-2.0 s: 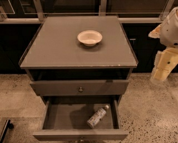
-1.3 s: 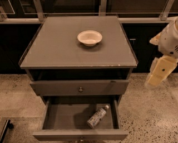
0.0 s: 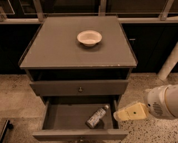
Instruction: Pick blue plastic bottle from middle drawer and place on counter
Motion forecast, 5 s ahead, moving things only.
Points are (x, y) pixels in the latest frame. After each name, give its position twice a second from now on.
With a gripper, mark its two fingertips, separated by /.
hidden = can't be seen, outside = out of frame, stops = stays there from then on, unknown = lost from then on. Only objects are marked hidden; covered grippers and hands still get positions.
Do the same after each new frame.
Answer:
yellow-fingered robot gripper: (115, 117)/(117, 113) (111, 128)/(113, 124) (108, 127)/(109, 123) (107, 122)/(109, 119) (101, 118)/(103, 115) (96, 118)/(98, 115) (94, 118)/(96, 115) (91, 116)/(93, 113) (88, 115)/(90, 113) (86, 114)/(89, 112) (87, 113)/(92, 110)

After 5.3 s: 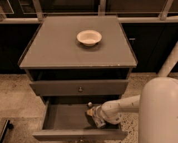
plastic bottle with white cap: (96, 116) (95, 116) (94, 116) (94, 116) (94, 116) (95, 116) (97, 115) (101, 111) (109, 107) (113, 102) (112, 92)
yellow-fingered robot gripper: (87, 113)/(94, 109) (87, 113)/(93, 110) (86, 113)/(93, 110) (86, 113)/(93, 110) (86, 112)/(92, 109) (89, 113)/(94, 110) (91, 112)/(97, 108) (95, 109)/(102, 104) (102, 104)/(109, 99) (106, 100)/(114, 94) (104, 90)/(112, 84)

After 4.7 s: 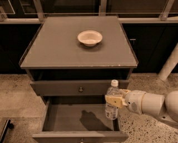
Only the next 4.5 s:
plastic bottle with white cap: (113, 101) (111, 85) (106, 66) (101, 49) (101, 36) (111, 30) (120, 29) (120, 38) stops
yellow-fingered robot gripper: (106, 98)/(113, 92) (102, 83)/(109, 77) (96, 66)/(102, 59) (91, 50)/(97, 43) (90, 37)/(96, 30) (100, 31)/(106, 25) (110, 28)/(116, 23) (113, 36)/(118, 31) (113, 36)/(118, 31) (111, 39)/(116, 32)

